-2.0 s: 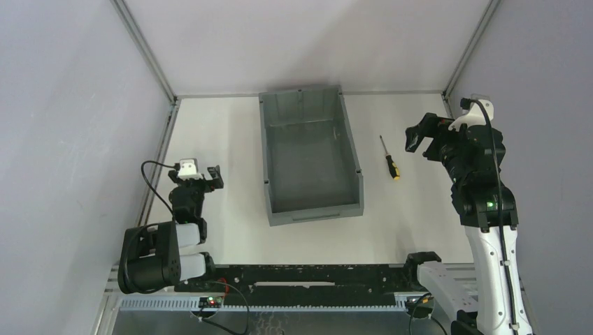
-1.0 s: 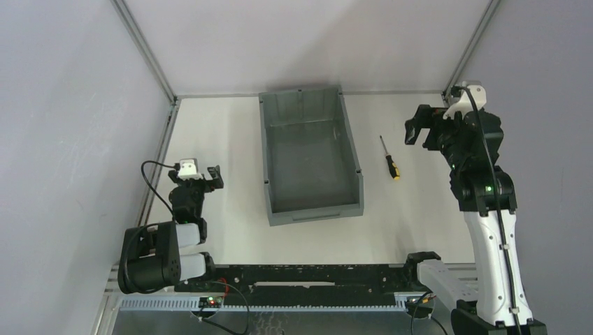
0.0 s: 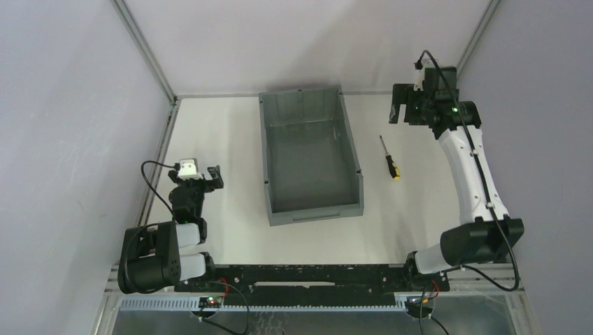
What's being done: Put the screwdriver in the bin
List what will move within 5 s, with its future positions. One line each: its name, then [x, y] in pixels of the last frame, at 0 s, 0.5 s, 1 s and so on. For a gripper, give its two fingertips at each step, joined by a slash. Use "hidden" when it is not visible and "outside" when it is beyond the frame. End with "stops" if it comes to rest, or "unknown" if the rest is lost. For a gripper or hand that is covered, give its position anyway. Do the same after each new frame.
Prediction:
black and yellow screwdriver: [390, 160] [390, 160] [390, 160] [390, 160] [390, 160] [389, 160] [387, 158] [386, 153] [381, 137] [380, 112] [377, 91]
right gripper: [392, 122]/[424, 125] [383, 136]/[411, 136] [382, 153]/[406, 153] [384, 164]/[402, 164] [386, 169]/[399, 167] [387, 171]/[396, 167] [384, 170]/[392, 167] [383, 161]/[389, 160] [379, 143]/[385, 145] [377, 116]/[383, 121] [373, 95]/[379, 100]

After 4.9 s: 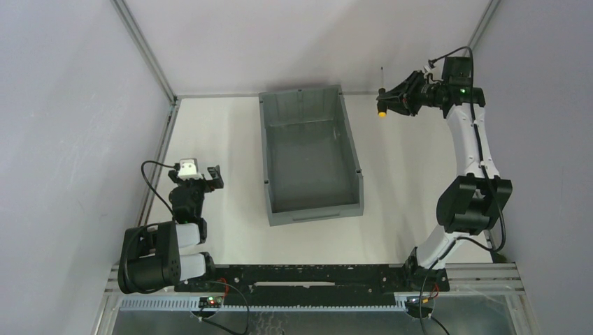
black and yellow screwdriver: [382, 95] [362, 79] [334, 87] [314, 112] [306, 133] [306, 146] [307, 154] stops
right gripper: [378, 99]/[384, 104] [357, 85]/[364, 89] [331, 93]/[338, 96] [312, 117]/[320, 119] [304, 139]/[312, 140] [304, 153]/[311, 153] [304, 161]/[313, 160] [302, 164]/[315, 163] [297, 146]/[319, 146] [309, 120]/[336, 120] [358, 116]/[389, 119]

